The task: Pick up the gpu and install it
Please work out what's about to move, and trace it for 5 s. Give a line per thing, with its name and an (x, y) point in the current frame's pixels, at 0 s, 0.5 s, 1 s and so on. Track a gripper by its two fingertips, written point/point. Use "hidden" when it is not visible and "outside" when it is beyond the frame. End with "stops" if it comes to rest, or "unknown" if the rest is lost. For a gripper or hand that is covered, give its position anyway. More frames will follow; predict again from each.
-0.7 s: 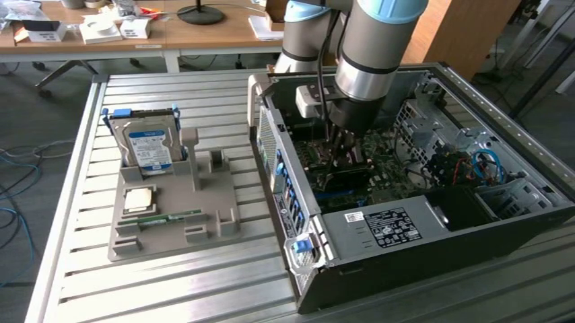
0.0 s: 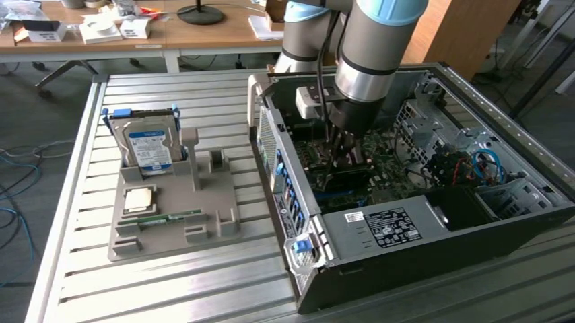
gripper: (334, 169)/(334, 169) (334, 169)/(334, 169) (334, 169)/(334, 169) (334, 169)/(334, 169) (334, 169)/(334, 170) (334, 169)/(334, 170) (334, 168)/(334, 168) (335, 164)/(336, 164) (337, 158)/(337, 159) (339, 153)/(339, 153) (340, 149)/(340, 149)

